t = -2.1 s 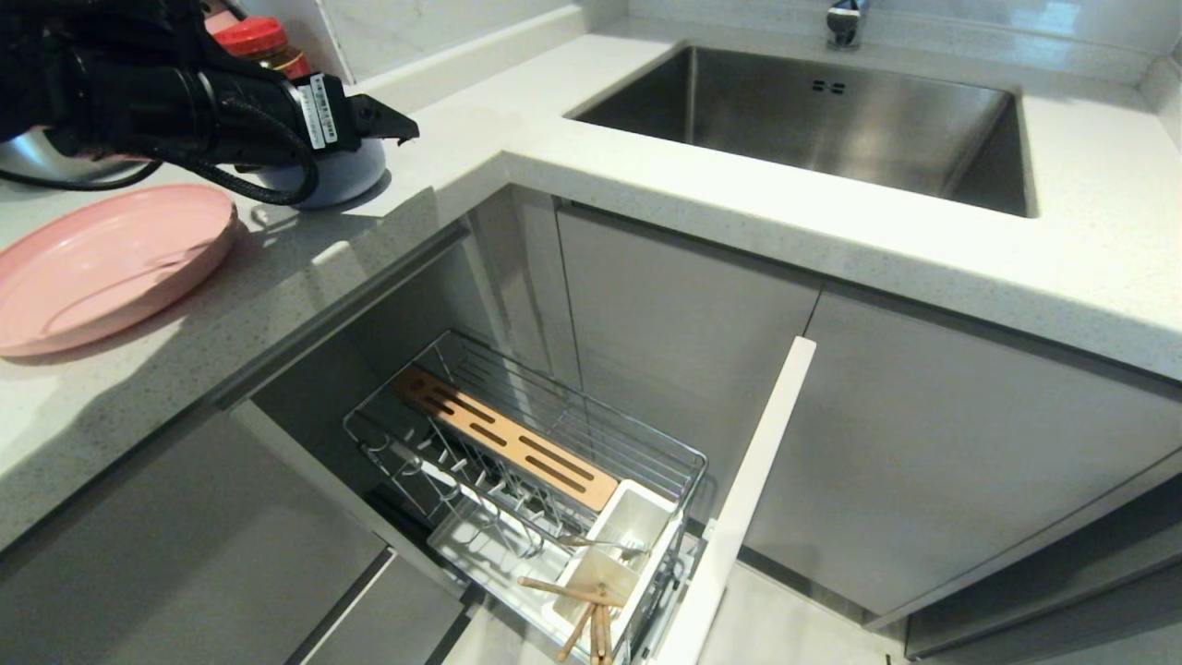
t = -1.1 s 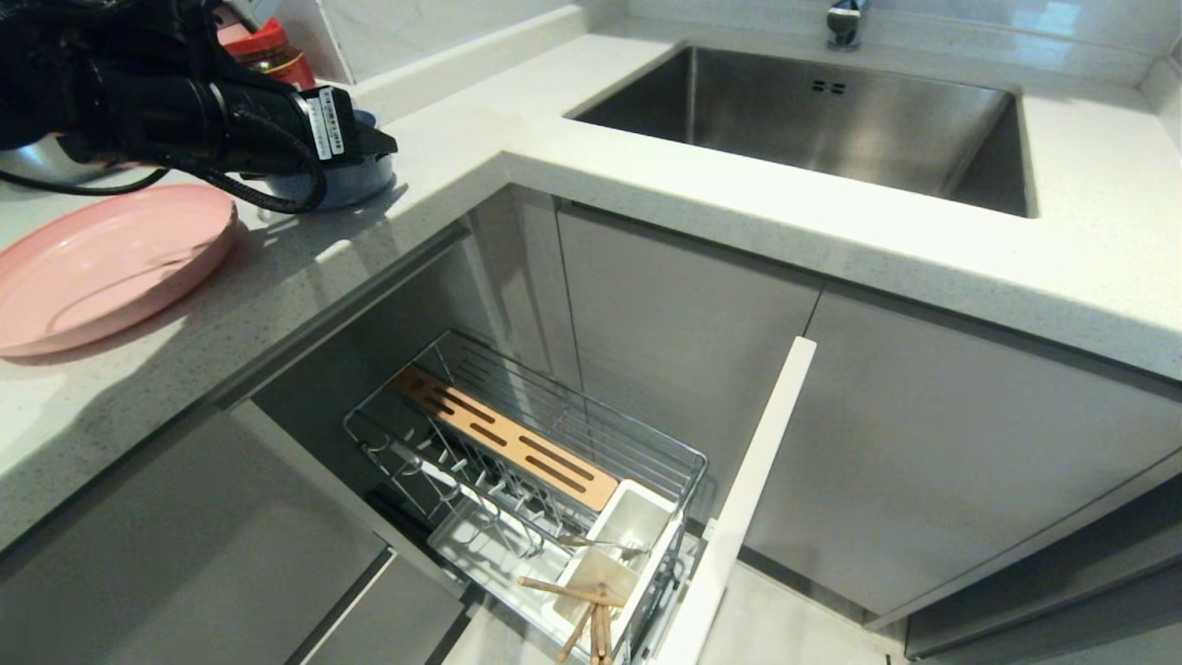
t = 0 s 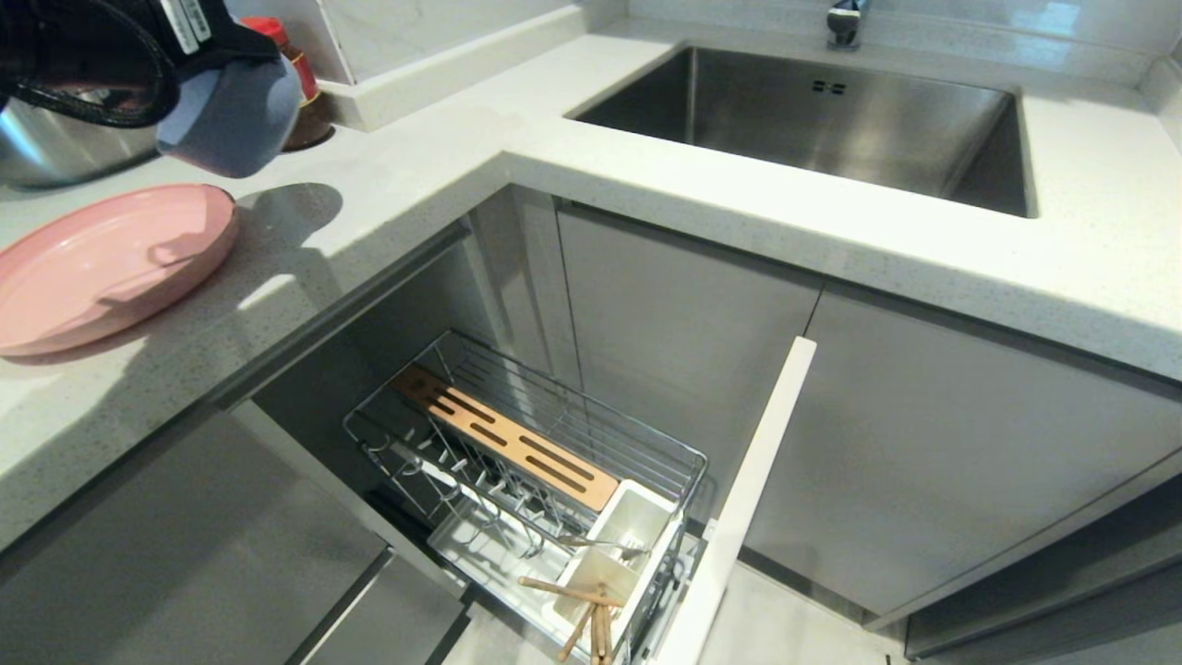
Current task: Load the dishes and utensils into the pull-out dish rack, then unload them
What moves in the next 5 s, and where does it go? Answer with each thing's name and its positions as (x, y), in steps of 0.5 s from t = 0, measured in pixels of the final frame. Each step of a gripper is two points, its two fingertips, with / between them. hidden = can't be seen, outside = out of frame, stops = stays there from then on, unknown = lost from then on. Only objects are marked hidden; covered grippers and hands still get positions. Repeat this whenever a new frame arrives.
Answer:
blue bowl: (229, 115) (269, 115) (308, 115) (457, 237) (545, 321) (568, 370) (574, 381) (579, 391) (583, 401) stops
robot's left gripper: (276, 53)/(278, 52) outside outside (454, 152)/(454, 149) (541, 258)/(543, 256) (562, 313)/(563, 311) (567, 327)/(567, 325) (573, 339)/(573, 337) (581, 358)/(582, 357) (587, 373)/(587, 372) (585, 362)/(586, 361)

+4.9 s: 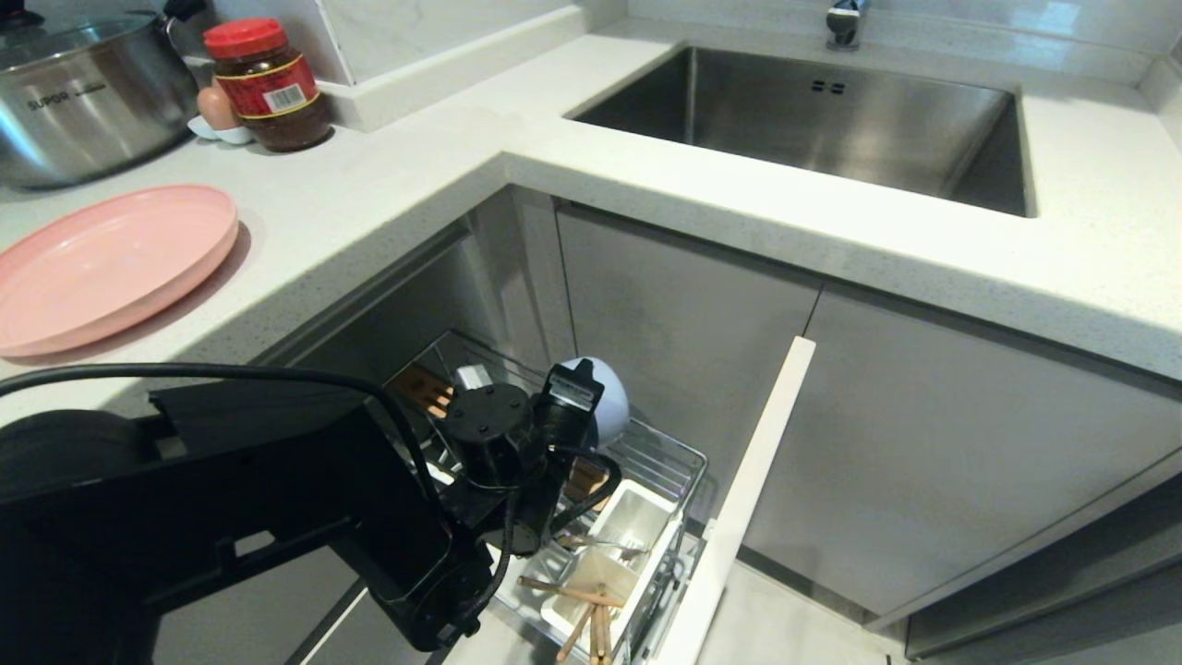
robot's left gripper: (585, 362)/(585, 360) (585, 369)/(585, 368) (587, 377)/(588, 376) (579, 389)/(595, 354) (566, 378)/(588, 323) (539, 394)/(574, 326) (519, 328)/(539, 286) (418, 162)/(418, 160) (226, 13)/(228, 12) outside (135, 112)/(138, 111)

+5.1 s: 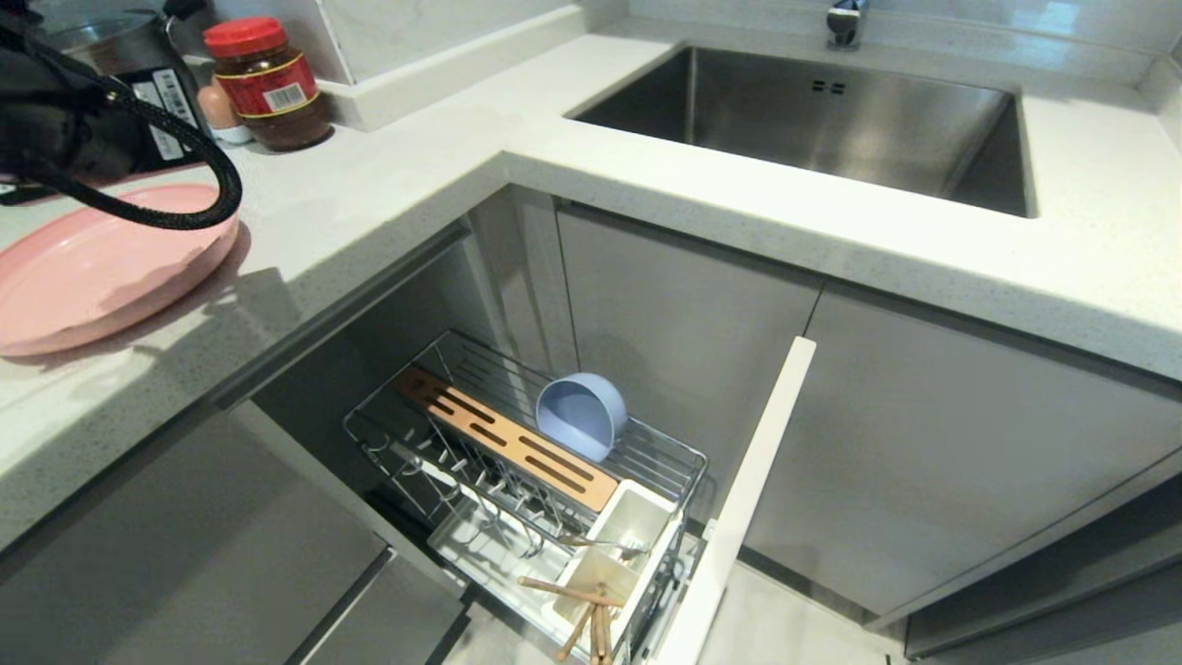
pink plate: (102, 268) (102, 268) (102, 268) (102, 268) (102, 268) (95, 267) (71, 266) (53, 200) (120, 85) (274, 23) (448, 140)
robot's left gripper: (142, 145)/(164, 142) (141, 200)/(249, 189) (123, 214)/(261, 202) (137, 223)/(281, 212) (142, 228)/(285, 218) (182, 227)/(253, 221) (195, 202)/(200, 201) (96, 75)/(100, 73) outside outside outside

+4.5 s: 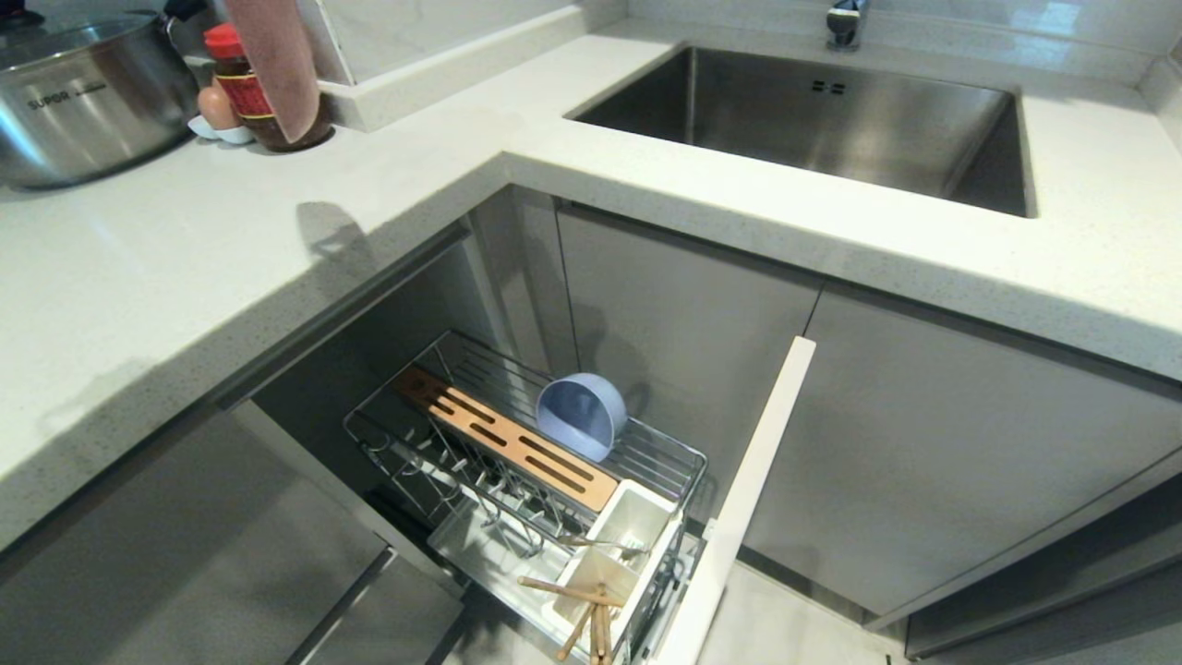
pink plate: (262, 15) (436, 132) (552, 252) (515, 350) (497, 394) (493, 446) (494, 455) (495, 465) stops
robot's left gripper: outside outside (553, 103)/(557, 99) (489, 240)/(491, 237) (452, 296)/(453, 293) (455, 362)/(455, 359) (457, 382)/(457, 379) (463, 400)/(464, 397) (466, 409)/(467, 406) (459, 429)/(478, 383) (437, 440)/(474, 361)

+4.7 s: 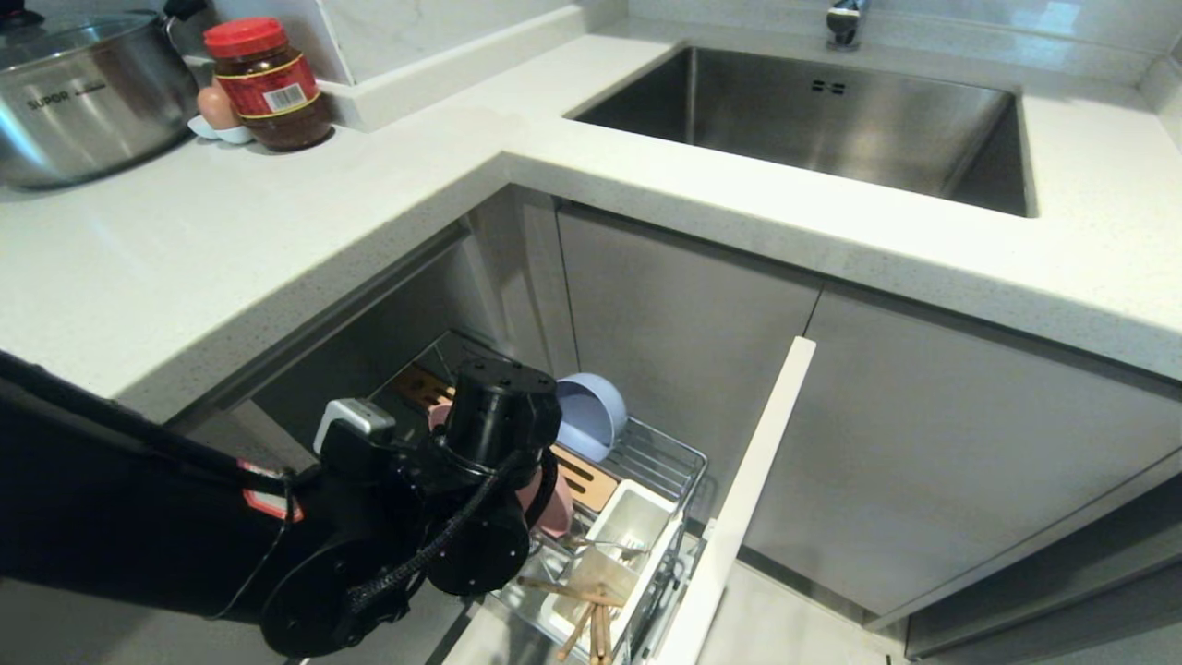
robot's left gripper: (450, 439)/(477, 375) (410, 424)/(446, 349) (311, 328)/(312, 326) (7, 170)/(8, 167) outside outside outside outside outside stops

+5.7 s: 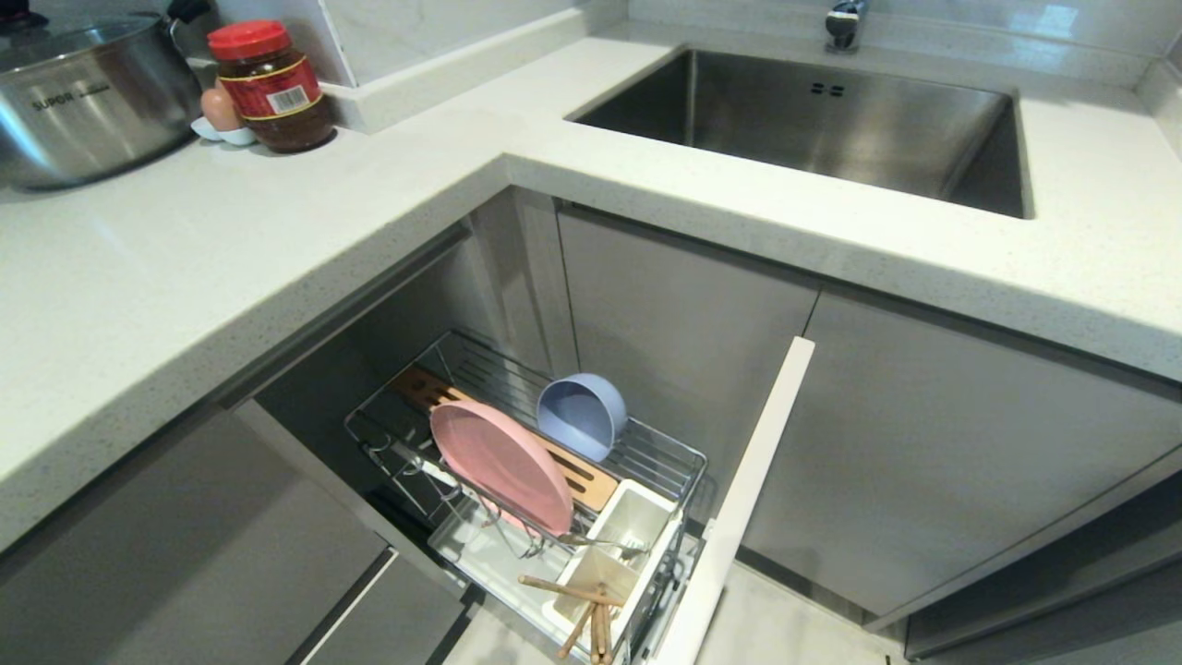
robot's left gripper: outside outside outside outside outside (308, 222)/(310, 220) (431, 349)/(447, 341) (445, 410)/(520, 373) (475, 460)/(562, 418) (487, 462)/(571, 417) (486, 458)/(563, 418)

